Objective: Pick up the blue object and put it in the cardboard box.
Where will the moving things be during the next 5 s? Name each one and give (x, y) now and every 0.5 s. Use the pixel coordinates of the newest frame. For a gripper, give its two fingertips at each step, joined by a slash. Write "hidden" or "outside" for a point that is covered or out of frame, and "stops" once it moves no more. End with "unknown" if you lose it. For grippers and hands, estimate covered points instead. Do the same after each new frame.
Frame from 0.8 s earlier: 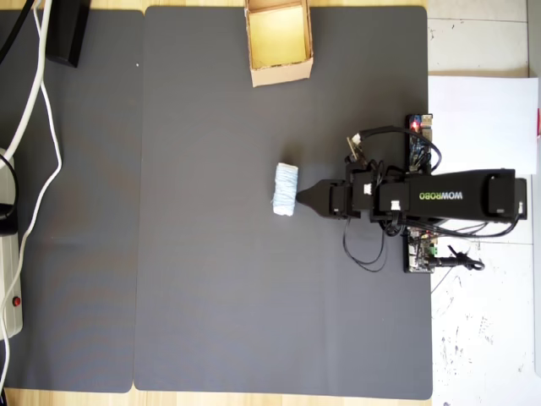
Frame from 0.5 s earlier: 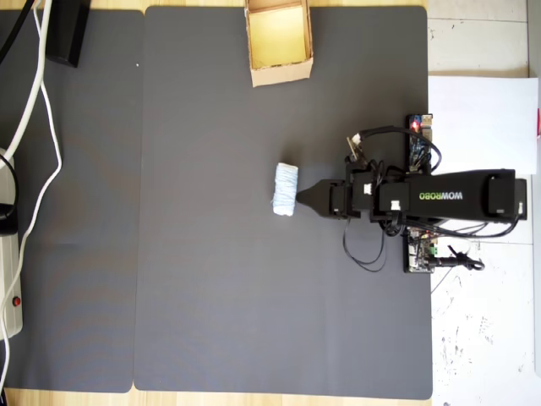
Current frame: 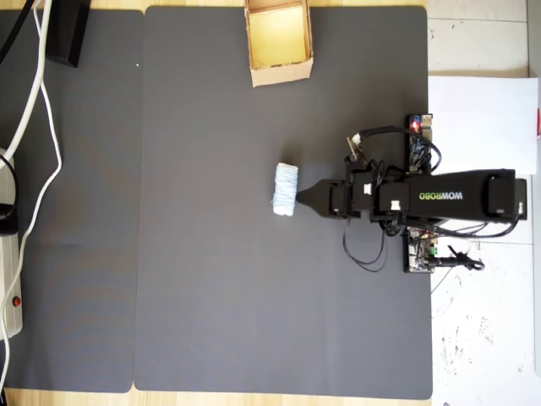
light blue spool of string: (286, 189) (286, 189) (286, 189) (286, 189) (286, 189) (286, 189) (283, 189) (281, 186) (280, 183) (280, 179) (284, 103)
black robot gripper: (296, 197)/(298, 197) (296, 197)/(298, 197) (294, 195)/(297, 195) (292, 192)/(295, 192) (286, 189)/(300, 190) (279, 186)/(306, 189) (267, 184)/(299, 187) (263, 182)/(295, 186) (264, 180)/(291, 183) (265, 178)/(287, 181) (272, 93)/(291, 108)

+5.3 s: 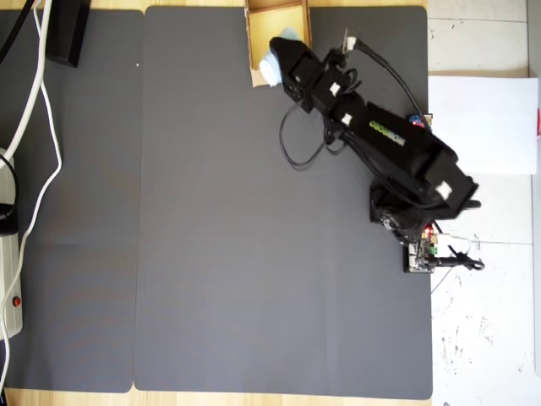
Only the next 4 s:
light blue spool of string: (281, 57) (280, 28) (273, 18) stops
black robot gripper: (271, 41)/(288, 61) (271, 10)/(287, 33) (266, 10)/(288, 42) (255, 73)/(285, 98) (270, 172)/(284, 175) (291, 196)/(295, 197) (296, 202)/(298, 202) stops

